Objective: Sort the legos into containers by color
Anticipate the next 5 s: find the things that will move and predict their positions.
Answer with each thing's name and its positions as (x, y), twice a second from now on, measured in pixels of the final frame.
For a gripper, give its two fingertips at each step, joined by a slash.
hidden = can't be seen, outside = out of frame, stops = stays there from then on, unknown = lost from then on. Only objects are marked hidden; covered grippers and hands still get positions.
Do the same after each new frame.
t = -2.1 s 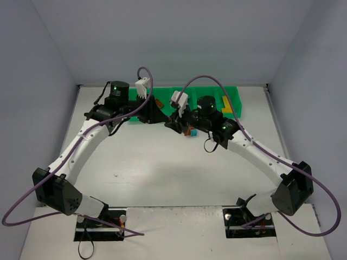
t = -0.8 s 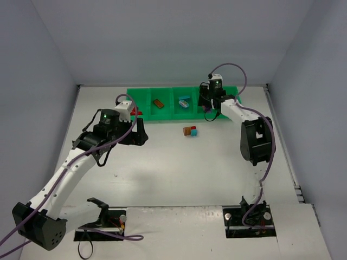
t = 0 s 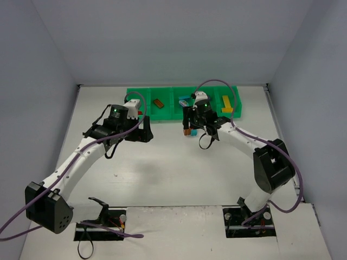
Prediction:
brown flat brick: (187, 131) (187, 131) (187, 131) (181, 134) (177, 131) hidden (176, 132) (176, 132) (176, 131) (170, 130) (168, 134)
red brick: (192, 128) (192, 128) (192, 128) (186, 130) (181, 132) hidden (183, 133) (182, 134) hidden (174, 132) (173, 135)
small turquoise brick: (194, 133) (194, 133) (194, 133) (188, 135) (181, 137) (181, 138) (181, 139) hidden (180, 137) (175, 137) (173, 140)
robot's left gripper: (137, 134)/(153, 136) (137, 134)/(153, 136) (137, 134)/(153, 136) (138, 135)/(153, 137) (139, 136)/(154, 138) (139, 136)/(154, 138) (138, 136)/(154, 138) (138, 136)/(153, 137) (139, 136)/(154, 135) (147, 131)/(158, 139) (156, 122)/(162, 135)
robot's right gripper: (183, 123)/(194, 122) (191, 123)/(196, 122) (196, 124)/(196, 124) (190, 132)/(190, 132) (181, 142)/(181, 142) (174, 140)/(184, 136) (178, 135)/(187, 128) (178, 141)/(184, 135) (179, 139)/(182, 135) (174, 138)/(176, 133) (171, 146)/(173, 141)

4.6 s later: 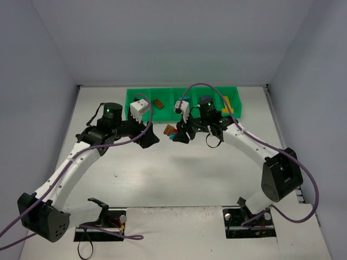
brown flat brick: (169, 130) (168, 135) (167, 138) (166, 140) (164, 147) (161, 138) (160, 104) (162, 112) stops
red brick: (174, 132) (173, 136) (172, 138) (172, 137) (174, 133) (179, 128) (189, 129) (188, 128) (177, 131) (165, 134) (165, 133)
small turquoise brick: (173, 136) (172, 141) (171, 143) (172, 143) (176, 138) (181, 134) (190, 135) (189, 134) (179, 138) (168, 140) (168, 139)
robot's left gripper: (149, 129)/(159, 139) (158, 124)/(163, 136) (165, 128)/(168, 138) (169, 135)/(170, 137) (168, 143)/(168, 143) (163, 135)/(163, 136) (160, 96)/(161, 96) (154, 93)/(167, 95) (160, 111)/(170, 113) (161, 129)/(169, 130) (164, 135)/(170, 134)
robot's right gripper: (172, 139)/(174, 134) (172, 147)/(173, 141) (171, 147)/(172, 142) (171, 147)/(171, 142) (172, 148)/(173, 142) (180, 136)/(183, 132) (189, 138)/(193, 135) (188, 137)/(192, 134) (177, 141)/(180, 135) (167, 143)/(170, 137) (168, 142)/(170, 136)

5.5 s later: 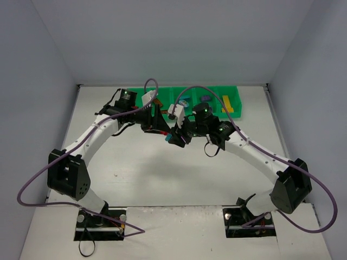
red brick: (165, 132) (164, 131) (163, 128) (163, 116) (164, 118) (166, 118) (158, 110) hidden (144, 110) stops
small turquoise brick: (169, 138) (168, 137) (167, 134) (164, 121) hidden (166, 123) (172, 136) (175, 135) (181, 114) (183, 106) (182, 109)
robot's left gripper: (166, 133)/(171, 132) (168, 131)/(170, 131) (165, 127)/(168, 126) (161, 114)/(164, 113) (162, 116)/(165, 115) (161, 117)/(164, 116) (154, 112)/(157, 111) (137, 96)/(142, 95) (129, 99)/(141, 96) (115, 128)/(130, 127) (107, 138)/(123, 136)
robot's right gripper: (168, 142)/(170, 135) (167, 142)/(170, 136) (163, 140)/(172, 127) (162, 129)/(171, 124) (164, 125)/(167, 123) (163, 126)/(167, 124) (171, 141)/(174, 139) (173, 140)/(177, 138) (183, 111)/(187, 110) (175, 103)/(189, 102) (194, 97)/(212, 97)

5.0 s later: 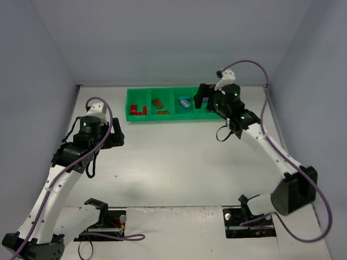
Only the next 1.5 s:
robot's left gripper: (107, 138)/(123, 136) (99, 142)/(116, 139) (95, 150)/(112, 147) (96, 152)/(113, 149)
robot's right gripper: (194, 97)/(212, 97) (217, 130)/(236, 130) (223, 132)/(243, 134) (225, 132)/(245, 134)

